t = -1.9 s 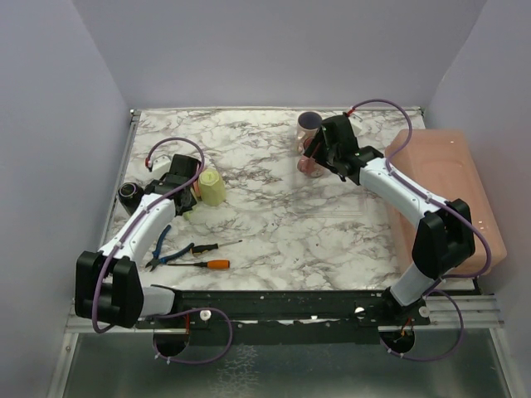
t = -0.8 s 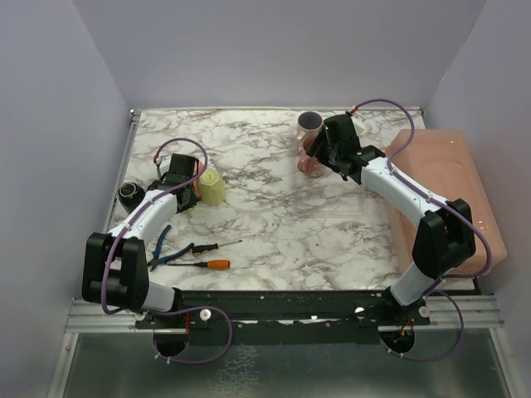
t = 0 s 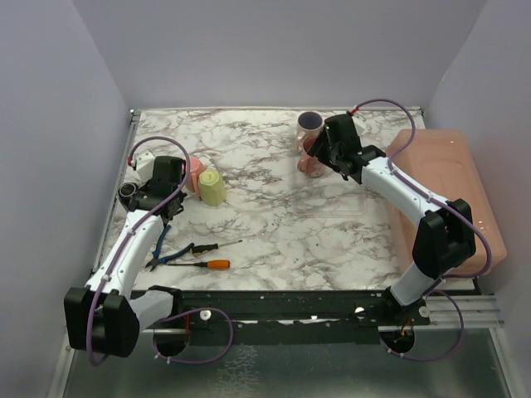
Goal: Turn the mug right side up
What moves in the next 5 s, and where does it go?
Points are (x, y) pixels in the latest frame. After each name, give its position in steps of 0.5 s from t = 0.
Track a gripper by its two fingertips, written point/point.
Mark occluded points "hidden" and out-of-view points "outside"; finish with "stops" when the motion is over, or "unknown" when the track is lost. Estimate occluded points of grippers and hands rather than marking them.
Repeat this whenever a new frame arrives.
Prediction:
light green mug: hidden (172, 143) (229, 110) (264, 97) (270, 90) (272, 87) (288, 79) (314, 93) (334, 125) (348, 151) (342, 153)
robot's left gripper: (170, 196)/(172, 195) (174, 157)/(175, 156) (228, 124)/(229, 123) (260, 114)/(261, 114) (267, 109)/(268, 108) (267, 105)/(269, 105) (254, 108)/(270, 108) (228, 108)/(256, 110) (226, 112)/(254, 113) (225, 115)/(254, 116) (225, 116)/(253, 117)
robot's right gripper: (311, 150)/(326, 158) (300, 144)/(318, 152) (275, 135)/(288, 137) (269, 124)/(271, 124) (272, 116)/(271, 116) (271, 112)/(271, 112) (284, 105)/(285, 105) (343, 101)/(344, 100) (359, 144)/(360, 144) (355, 166)/(356, 165) (347, 166)/(348, 166)

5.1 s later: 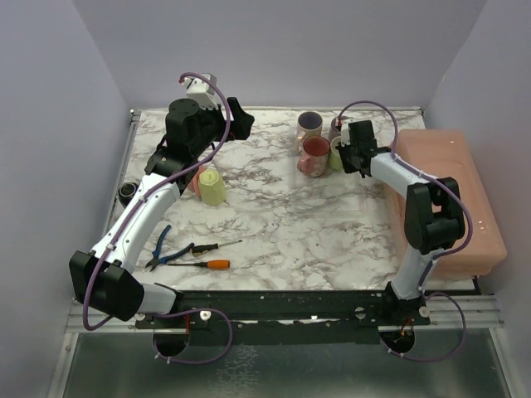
salmon pink mug: (193, 174) (193, 174) (193, 174) (193, 174) (194, 174) (195, 173) (196, 172) (209, 134) (245, 104) (291, 85) (297, 78)
robot's left gripper: (224, 116)/(253, 117) (222, 122)/(251, 123) (207, 153)/(234, 149) (189, 177)/(200, 173) (188, 182)/(198, 179) (193, 183)/(198, 182) (195, 180)/(198, 179) (200, 139)/(203, 139) (252, 111)/(255, 111) (284, 98)/(285, 98) (292, 88)/(293, 87)
robot's right gripper: (347, 166)/(348, 166) (343, 160)/(358, 155) (341, 130)/(358, 127) (328, 126)/(342, 126) (327, 128)/(339, 128) (327, 131)/(339, 132) (327, 131)/(339, 132) (324, 132)/(336, 133) (294, 131)/(307, 130) (287, 118)/(292, 118) (294, 107)/(294, 107)

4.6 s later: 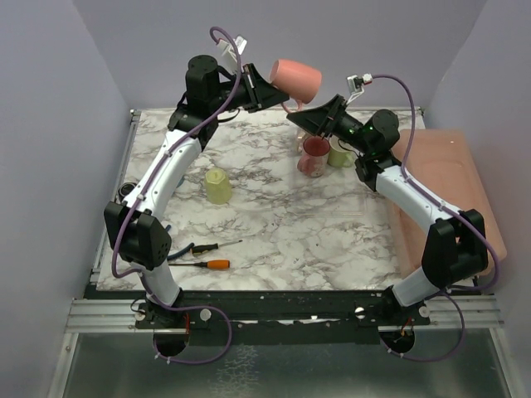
salmon pink mug: (296, 81) (298, 77) (299, 74) (301, 73) (316, 101) (330, 137) (344, 173) stops
robot's left gripper: (286, 95)/(287, 95) (292, 89)/(292, 89) (290, 92)/(291, 92) (286, 99)/(290, 98) (262, 112)/(278, 112) (248, 120)/(268, 120) (247, 121)/(267, 121) (247, 122)/(267, 122) (246, 123)/(267, 122) (244, 123)/(266, 122) (237, 126)/(261, 124)
robot's right gripper: (288, 115)/(292, 115) (295, 105)/(295, 106) (296, 97)/(296, 97) (300, 97)/(300, 97) (332, 112)/(333, 112) (356, 160)/(358, 159) (352, 186)/(354, 186) (350, 183)/(351, 182) (346, 181)/(356, 177) (344, 179)/(356, 175) (334, 172)/(346, 170)

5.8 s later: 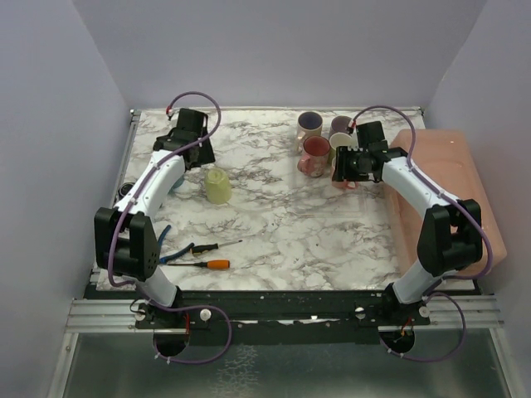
blue mug with red flower: (172, 176) (172, 176) (172, 176) (174, 175) (177, 170) (204, 134) (256, 97) (283, 89) (291, 85) (294, 83) (312, 98)
robot's left gripper: (177, 166)/(204, 159) (159, 182)/(179, 175) (170, 183)/(178, 180) (173, 181)/(178, 179) (176, 177)/(178, 176) (201, 144)/(202, 143) (263, 113)/(264, 113) (279, 100)/(280, 99) (290, 103)/(291, 102) (288, 103)/(292, 99) (262, 115)/(277, 109)
robot's right gripper: (333, 179)/(345, 179) (328, 175)/(340, 175) (327, 175)/(339, 175) (326, 171)/(337, 172) (324, 169)/(336, 170) (307, 153)/(320, 153) (290, 128)/(294, 130) (291, 116)/(290, 121) (290, 108)/(289, 110) (293, 105)/(293, 105) (307, 121)/(308, 121)

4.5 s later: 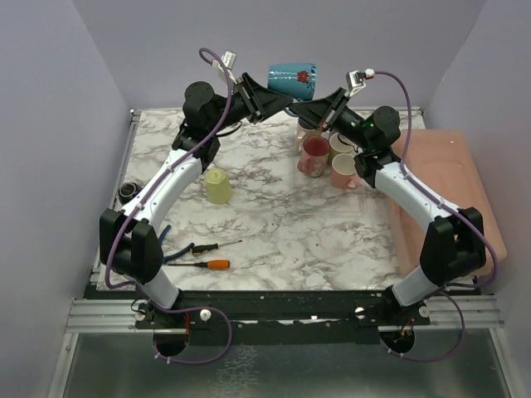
blue mug with red flower: (292, 82) (314, 95) (296, 138) (308, 157) (319, 176) hidden hidden hidden (312, 175) stops
robot's left gripper: (289, 102)/(292, 99) (266, 115)/(280, 108) (222, 128)/(245, 122) (215, 136)/(238, 129) (214, 136)/(238, 129) (213, 138)/(237, 132) (211, 141)/(236, 135) (210, 141)/(236, 135) (208, 148)/(233, 142) (202, 171)/(229, 166) (196, 185)/(222, 180)
robot's right gripper: (291, 106)/(291, 106) (307, 118)/(308, 119) (298, 159)/(300, 159) (311, 190)/(313, 189) (320, 192)/(322, 193) (313, 191)/(314, 191) (306, 191)/(309, 192) (294, 184)/(301, 188) (289, 180)/(307, 189) (305, 173)/(325, 181) (314, 175)/(333, 181)

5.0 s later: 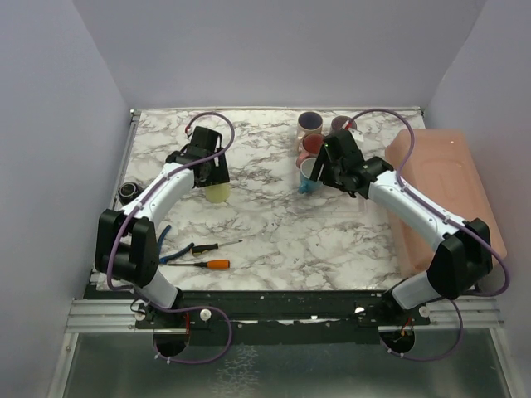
black mug: (131, 197) (131, 197) (131, 197) (131, 192) (129, 167) (128, 141) (168, 118) (221, 101) (274, 83) (277, 79) (275, 75)
yellow faceted mug: (217, 185) (196, 177) stops
robot's left gripper: (195, 185)/(221, 180) (153, 192)/(177, 178) (144, 205)/(162, 187) (145, 206)/(152, 198) (147, 200)/(148, 199) (138, 168)/(139, 167) (187, 124)/(188, 123) (247, 98)/(247, 98) (275, 105)/(276, 105) (279, 104)/(279, 104) (278, 100)/(279, 101)
robot's right gripper: (314, 175)/(333, 181) (316, 178)/(335, 184) (322, 174)/(341, 180) (328, 172)/(347, 178) (329, 171)/(348, 178) (328, 170)/(347, 176) (304, 155)/(320, 161) (284, 134)/(286, 135) (286, 118)/(283, 114) (285, 106)/(283, 106) (281, 104)/(281, 104)

